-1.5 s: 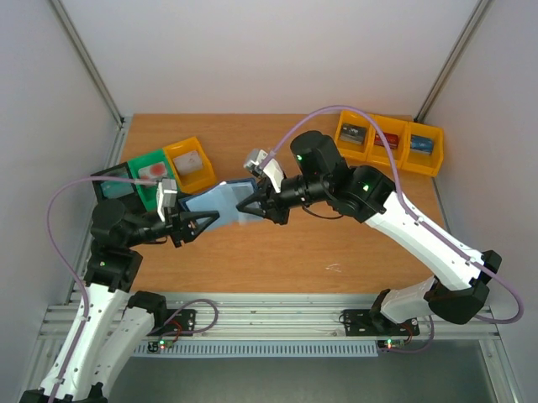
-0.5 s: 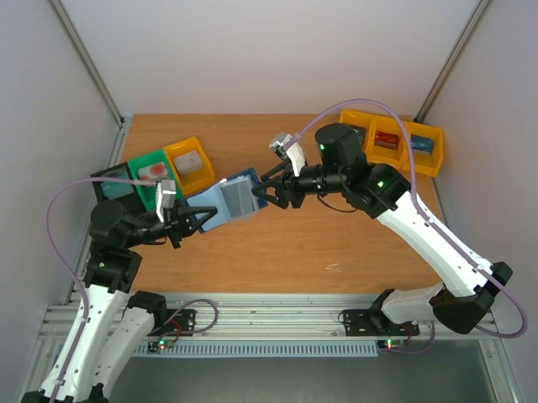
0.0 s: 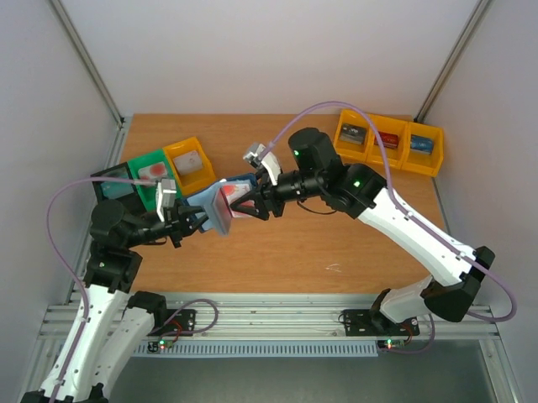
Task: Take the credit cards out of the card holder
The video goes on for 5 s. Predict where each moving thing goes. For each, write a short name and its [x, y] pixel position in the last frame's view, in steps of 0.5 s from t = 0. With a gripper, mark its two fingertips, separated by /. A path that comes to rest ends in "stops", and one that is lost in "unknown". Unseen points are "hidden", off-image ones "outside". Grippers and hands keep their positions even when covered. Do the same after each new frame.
blue card holder: [223, 201] [224, 198] [226, 195] [227, 193] [226, 195] [225, 195] [221, 187] [223, 189] [222, 191] [226, 196] [227, 198]
red credit card: [223, 210] [222, 206] [221, 202] [220, 198] [221, 199] [220, 198] [216, 190] [219, 197] [218, 199] [222, 202] [238, 200]
robot's left gripper: [215, 205]/[215, 205] [213, 199]/[216, 206] [211, 195]/[219, 219] [209, 194]/[220, 217] [213, 200]/[219, 222] [214, 205]/[214, 206] [206, 198]/[206, 199] [214, 207]/[214, 208] stops
robot's right gripper: [235, 208]/[238, 187] [232, 197]/[232, 195] [245, 187]/[246, 186] [239, 197]/[239, 196] [242, 205]/[242, 204] [249, 198]/[251, 183] [245, 199]/[247, 188] [231, 190]/[232, 183] [228, 193]/[228, 193] [231, 194]/[231, 194] [239, 196]/[239, 196]

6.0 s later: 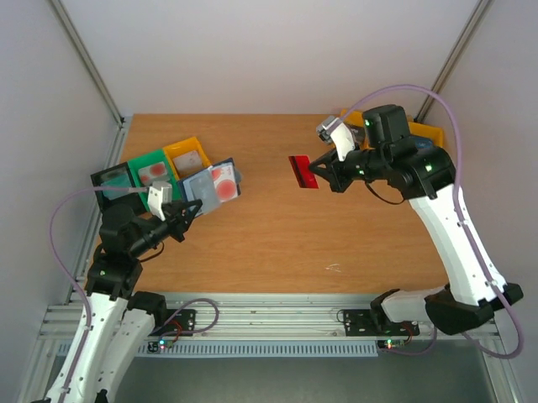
blue card holder: [209, 186] [207, 182] [208, 174] [212, 165] [214, 158] [212, 162] [210, 165] [208, 168] [206, 169] [208, 172] [215, 179]
red credit card: [303, 171] hidden hidden hidden hidden hidden hidden hidden [387, 139] stops
robot's left gripper: [198, 200]/[199, 201] [193, 197]/[194, 198] [200, 172]/[201, 172] [204, 166]/[204, 166] [203, 166]/[204, 166] [202, 165]/[202, 165] [200, 178]/[201, 178] [195, 181]/[196, 182] [198, 183]/[198, 184] [200, 185]/[200, 186] [203, 190]/[205, 194]
robot's right gripper: [310, 167]/[310, 167] [363, 147]/[363, 147] [397, 127]/[397, 127] [386, 133]/[386, 133] [387, 141]/[385, 125] [391, 139]/[393, 113] [395, 64]/[428, 37] [228, 174]/[240, 144] [214, 200]/[222, 179] [218, 188]/[218, 187] [222, 197]/[222, 197]

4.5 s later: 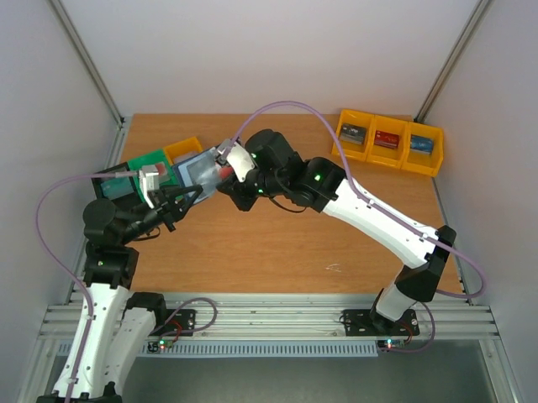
blue card holder: [208, 172] [215, 179] [221, 191] [225, 195] [214, 186] [206, 182] [226, 190] [228, 194] [231, 196] stops
black VIP card: hidden hidden hidden hidden hidden hidden [215, 191] [217, 195] [221, 201] stops
robot's left gripper: [200, 185]/[200, 186] [203, 190]/[206, 194] [204, 191]/[208, 199] [207, 197]/[207, 198] [192, 191]/[193, 191] [192, 192]/[193, 192] [205, 196]/[205, 196] [207, 200]/[207, 201] [204, 194]/[208, 207] [203, 194]/[206, 202] [203, 192]/[206, 200]
robot's right gripper: [219, 188]/[219, 187] [223, 198]/[223, 198] [228, 209]/[228, 209] [235, 216]/[235, 216] [255, 195]/[259, 180] [242, 192]/[251, 167] [239, 200]/[249, 168] [242, 196]/[242, 195] [244, 199]/[244, 197] [246, 203]/[246, 201] [246, 204]/[246, 202]

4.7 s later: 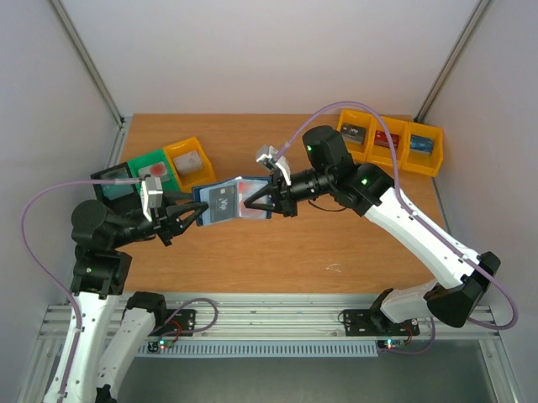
blue card holder: [232, 200] [231, 198] [228, 196] [225, 193] [223, 191] [221, 193] [221, 196] [221, 197] [218, 198] [210, 195] [201, 190]
black VIP card: [222, 203] [221, 202] [218, 201] [216, 196] [215, 195] [213, 197] [214, 200] [214, 201] [211, 203] [206, 201] [206, 194]
robot's left gripper: [203, 194]/[206, 201] [203, 194]/[207, 204] [206, 199]/[208, 205] [208, 202]/[208, 203] [208, 202]/[208, 203] [207, 199]/[209, 204] [202, 191]/[207, 203] [198, 188]/[203, 195] [200, 189]/[206, 200] [190, 189]/[190, 190] [181, 190]/[181, 191]
robot's right gripper: [246, 204]/[246, 202] [246, 204]/[245, 202] [242, 203]/[241, 201] [229, 202]/[232, 178] [223, 196]/[227, 176] [223, 190]/[224, 187] [231, 191]/[231, 189] [233, 196]/[233, 195] [222, 196]/[222, 195] [226, 206]/[228, 182] [228, 208]/[234, 177]

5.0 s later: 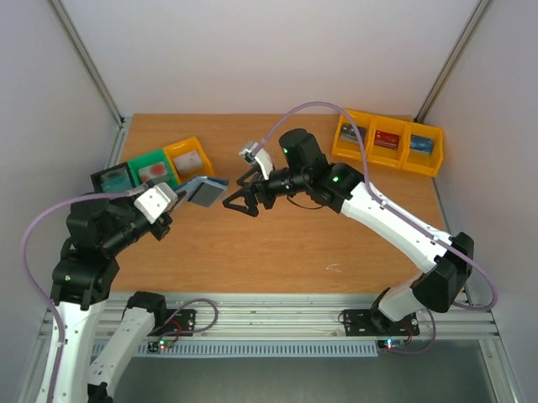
blue card holder: [200, 190] [207, 194] [213, 198] [231, 182] [224, 189] [211, 196] [209, 196] [211, 196] [213, 197] [215, 198] [220, 197]
black VIP card: [206, 194] [220, 197] [233, 199] [245, 184] [236, 191] [225, 200] stops
robot's left gripper: [183, 191]/[184, 191] [198, 193]/[199, 193] [200, 195]/[200, 195] [168, 167]/[186, 177] [203, 189]/[208, 193] [211, 193]/[214, 197] [213, 192]/[215, 199] [214, 196]/[215, 202] [215, 201]/[215, 201] [215, 203]/[215, 203] [213, 198]/[213, 201]
robot's right gripper: [228, 210]/[234, 178] [231, 218]/[231, 187] [238, 205]/[237, 196] [242, 184]/[243, 183] [241, 195]/[242, 193] [229, 205]/[230, 203] [229, 204]/[229, 202] [230, 205]/[230, 203] [228, 209]/[228, 196] [235, 202]/[235, 200] [235, 203]/[235, 200]

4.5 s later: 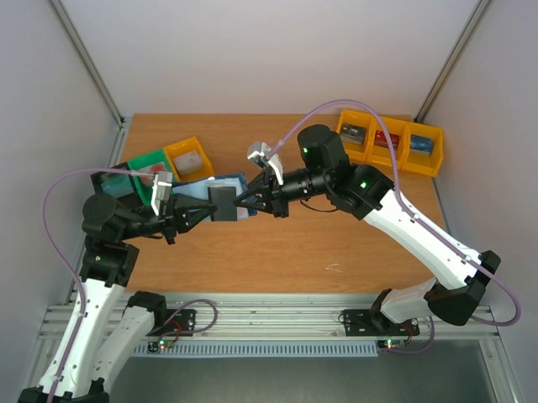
blue card holder: [215, 198] [220, 197] [225, 196] [234, 193] [266, 181] [262, 217] [262, 234] stops
black VIP card: [223, 203] [222, 202] [222, 201] [222, 199] [217, 196] [205, 192] [202, 188] [215, 181] [220, 185] [219, 186] [236, 182]
robot's left gripper: [215, 203]/[215, 203] [212, 198]/[213, 201] [212, 200]/[212, 200] [211, 197]/[211, 197] [208, 198]/[208, 198] [194, 200]/[194, 200] [198, 194]/[198, 194] [203, 186]/[203, 186] [208, 188]/[208, 188] [208, 186]/[208, 186] [207, 183]/[207, 183]
robot's right gripper: [235, 202]/[235, 200] [235, 203]/[235, 200] [236, 202]/[236, 200] [255, 197]/[255, 194] [281, 182]/[281, 181] [268, 221]/[269, 221] [283, 219]/[296, 218] [276, 186]/[280, 160] [232, 184]/[232, 171] [232, 186]/[232, 184] [230, 184]/[230, 184]

